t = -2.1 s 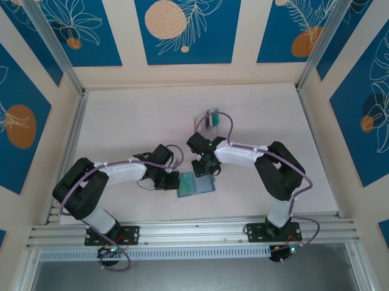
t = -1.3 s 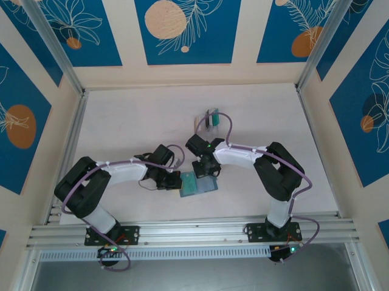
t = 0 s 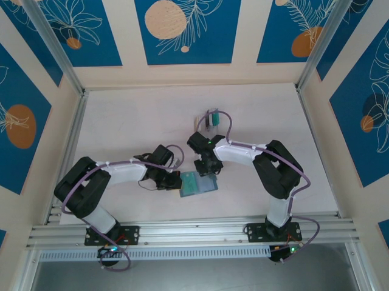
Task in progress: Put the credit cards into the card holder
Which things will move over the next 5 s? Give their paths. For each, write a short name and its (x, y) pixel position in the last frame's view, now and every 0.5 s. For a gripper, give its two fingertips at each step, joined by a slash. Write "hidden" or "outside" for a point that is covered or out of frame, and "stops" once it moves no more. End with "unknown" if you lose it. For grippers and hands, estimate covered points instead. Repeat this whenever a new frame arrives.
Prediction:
robot's right gripper: (204, 173)/(209, 171) (205, 172)/(206, 172) (207, 171)/(208, 171) (196, 173)/(198, 172) (190, 176)/(196, 175) (192, 177)/(200, 175) (200, 173)/(210, 171) (201, 173)/(205, 171) (198, 175)/(208, 170) (197, 177)/(205, 172) (191, 179)/(192, 179)

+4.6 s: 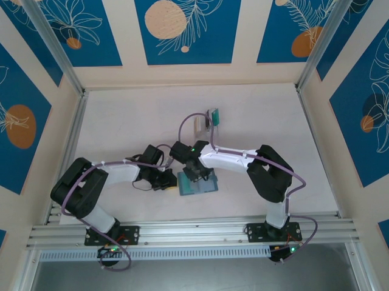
green credit card: (215, 118) (215, 118) (215, 118) hidden hidden (215, 118) (217, 115) (218, 112) (220, 108) (214, 140) (208, 165)
robot's left gripper: (177, 187)/(178, 186) (177, 187)/(178, 186) (177, 186)/(178, 186) (173, 177)/(174, 177) (178, 154)/(180, 154) (182, 152)/(183, 151) (182, 152)/(184, 151) (182, 152)/(184, 151) (181, 157)/(183, 156) (190, 178)/(193, 178) (184, 183)/(187, 183)
robot's right gripper: (197, 176)/(202, 173) (190, 180)/(191, 180) (190, 178)/(197, 176) (195, 167)/(199, 166) (216, 118)/(224, 119) (215, 116)/(220, 117) (216, 116)/(218, 117) (216, 115)/(216, 115) (222, 105)/(222, 105) (222, 138)/(223, 138) (212, 163)/(212, 163)

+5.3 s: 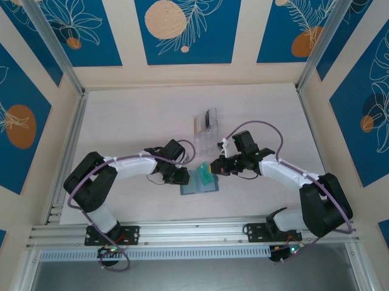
green credit card: (205, 173) (202, 180) (202, 180) (202, 180) (201, 181) (197, 178) (193, 180) (192, 181) stops
robot's left gripper: (184, 183)/(187, 183) (184, 183)/(187, 183) (184, 183)/(187, 183) (184, 183)/(187, 183) (184, 183)/(187, 183) (184, 183)/(187, 183) (184, 183)/(187, 183) (179, 176)/(181, 176) (179, 183)/(179, 183) stops
robot's right gripper: (209, 171)/(209, 171) (206, 177)/(206, 177) (206, 177)/(206, 177) (207, 177)/(207, 177) (205, 178)/(205, 178) (200, 175)/(201, 175) (196, 179)/(196, 179) (197, 179)/(197, 179) (196, 180)/(196, 180) (194, 182)/(194, 182) (193, 180)/(199, 180)

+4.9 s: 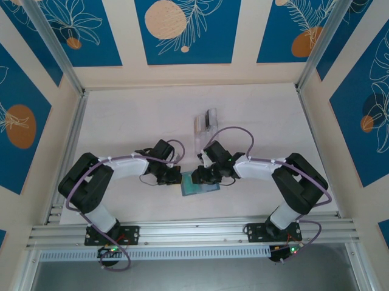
robot's right gripper: (193, 181)/(198, 182) (198, 174)/(205, 173) (204, 173)/(211, 171) (207, 172)/(209, 172) (205, 173)/(206, 173) (206, 170)/(211, 168) (208, 173)/(212, 171) (209, 172)/(209, 172) (199, 172)/(199, 172) (192, 178)/(199, 176) (191, 184)/(201, 182)

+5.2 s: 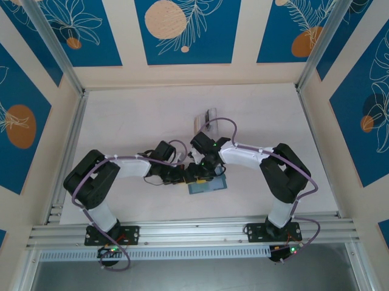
black credit card: (208, 119) (208, 119) hidden hidden (208, 119) (208, 119) (208, 119) (208, 119) (208, 119) (208, 117) (213, 113)
robot's left gripper: (188, 182)/(188, 182) (182, 179)/(182, 179) (176, 169)/(177, 169) (182, 154)/(184, 153) (187, 149)/(189, 147) (189, 150)/(191, 149) stops
robot's right gripper: (188, 183)/(197, 182) (188, 177)/(198, 177) (201, 144)/(208, 144) (204, 123)/(211, 122) (206, 118)/(213, 117) (203, 119)/(210, 118) (203, 118)/(210, 118) (204, 117)/(210, 117) (206, 117)/(210, 118) (208, 115)/(210, 115) (213, 115)/(213, 115)

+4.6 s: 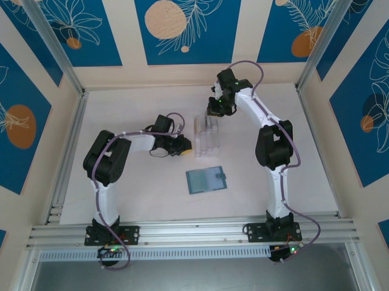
black credit card: (208, 117) (215, 112) (218, 118) (214, 148) (208, 170) (206, 176) (203, 180) (200, 182) (199, 180) stops
robot's left gripper: (192, 151)/(193, 149) (191, 151)/(193, 150) (188, 152)/(190, 151) (194, 176)/(197, 176) (189, 182)/(192, 182) (189, 182)/(192, 182) (189, 182)/(192, 182) (189, 182)/(192, 181) (184, 178)/(185, 178) stops
robot's right gripper: (209, 115)/(210, 115) (215, 113)/(215, 113) (224, 108)/(224, 108) (218, 152)/(218, 152) (211, 168)/(211, 168) (210, 173)/(210, 173) (208, 177)/(208, 177) (206, 179)/(206, 179) (205, 176)/(205, 176) (202, 177)/(202, 177) (200, 177)/(203, 177)

